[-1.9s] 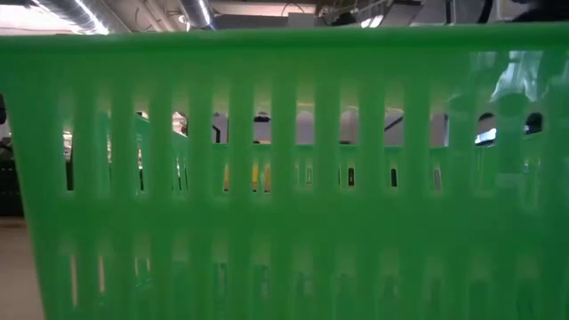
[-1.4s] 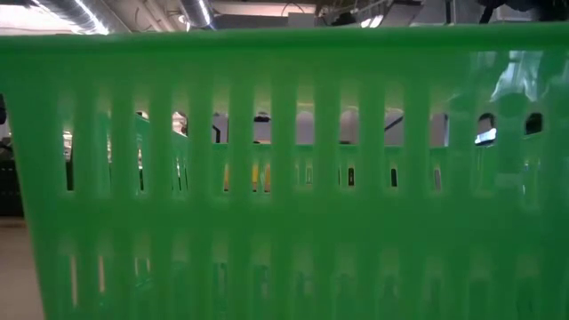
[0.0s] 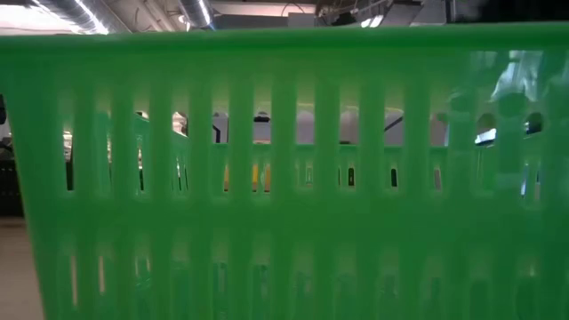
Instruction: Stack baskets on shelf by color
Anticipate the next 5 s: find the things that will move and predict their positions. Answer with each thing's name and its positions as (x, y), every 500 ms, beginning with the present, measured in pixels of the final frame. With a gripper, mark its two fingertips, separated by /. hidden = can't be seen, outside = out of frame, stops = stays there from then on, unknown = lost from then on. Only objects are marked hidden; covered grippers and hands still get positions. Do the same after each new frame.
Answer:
small green basket: hidden (366, 37) hidden (300, 138) (300, 157) (300, 174) stops
left gripper: outside outside outside outside outside outside outside (93, 0)/(154, 23) (64, 61)/(134, 69) (54, 136)/(118, 136) (60, 166)/(107, 166)
right gripper: (485, 58)/(500, 58) (384, 31)/(397, 31) (320, 75)/(333, 75) (320, 129)/(333, 129) (318, 140)/(338, 138) (315, 146)/(342, 142) (311, 78)/(349, 84) (323, 29)/(367, 37) outside outside outside

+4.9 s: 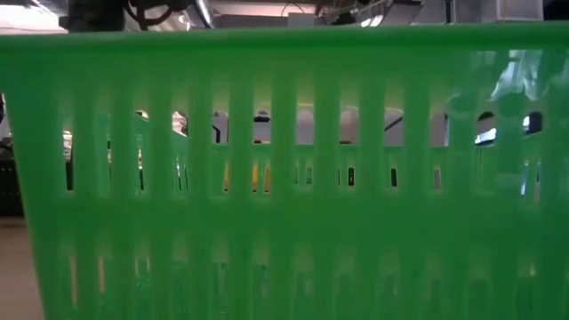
small black basket: (31, 188) (31, 188) (36, 187) (127, 176) (215, 173) (245, 180) (247, 182) stops
left gripper: (58, 164)/(111, 164) (71, 173)/(89, 173) (79, 171)/(90, 171) (148, 162)/(159, 162) (223, 162)/(236, 162) (236, 148)/(253, 148) (202, 97)/(230, 97) (169, 46)/(207, 46) (149, 15)/(193, 15) stops
right gripper: outside outside outside outside outside outside outside outside (307, 91)/(361, 96) (298, 142)/(342, 147) (281, 170)/(313, 176)

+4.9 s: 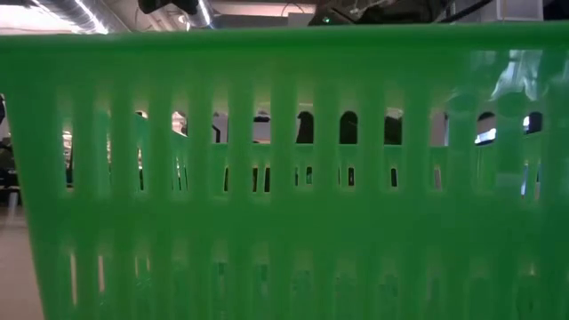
small black basket: (251, 185) (251, 185) (264, 176) (311, 52) (334, 20) (351, 43) (350, 107) (350, 133) (350, 140) (350, 147) (350, 150)
left gripper: (146, 13)/(193, 14) (145, 13)/(193, 14) (145, 13)/(193, 15) (146, 13)/(192, 16) (146, 13)/(193, 18) (144, 12)/(195, 22) (143, 12)/(196, 24) (145, 16)/(199, 29) stops
right gripper: (280, 169)/(316, 176) (284, 173)/(301, 176) (292, 163)/(305, 165) (333, 50)/(346, 50) (356, 20)/(369, 20) (372, 36)/(384, 36) (366, 93)/(379, 93) (365, 120)/(377, 120) (365, 127)/(378, 127) (366, 135)/(378, 135) (365, 138)/(378, 138)

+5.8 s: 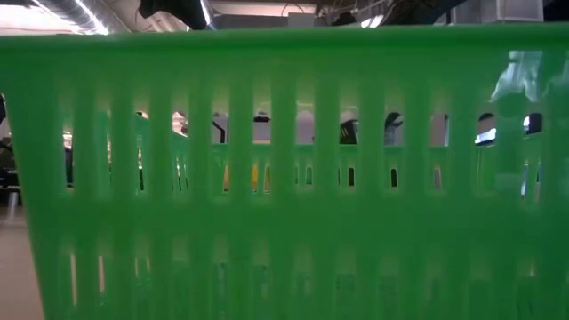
small black basket: (350, 151) (350, 154) (350, 159) (350, 171) stops
left gripper: (145, 18)/(199, 30) (144, 18)/(199, 30) (144, 18)/(199, 30) (143, 18)/(198, 31) (130, 26)/(185, 38) (93, 56)/(141, 61) (90, 49)/(136, 55) (121, 34)/(154, 38) (45, 36)/(79, 40) outside outside
right gripper: (363, 140)/(378, 140) (359, 124)/(384, 124) (355, 104)/(391, 105) (355, 68)/(400, 73) (369, 40)/(418, 44) outside outside outside outside outside outside

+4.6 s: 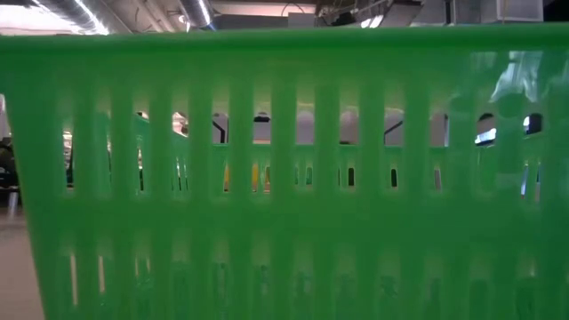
small yellow basket: hidden hidden hidden hidden (191, 17) hidden hidden (240, 133) stops
left gripper: outside outside outside (13, 58)/(40, 58) (152, 15)/(175, 8) (213, 49)/(229, 48) (228, 77)/(241, 77) (235, 101)/(248, 101) (238, 112)/(251, 112) stops

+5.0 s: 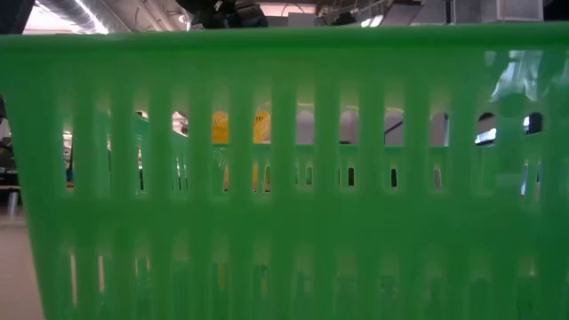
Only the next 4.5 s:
small yellow basket: (240, 135) (243, 157) (244, 171) stops
left gripper: (238, 113)/(251, 113) (233, 106)/(266, 106) (239, 112)/(280, 112) (262, 136)/(291, 136) (284, 156)/(305, 156) (288, 153)/(310, 153) (278, 159)/(303, 159) (286, 149)/(313, 149) (287, 111)/(317, 111) (285, 67)/(320, 67)

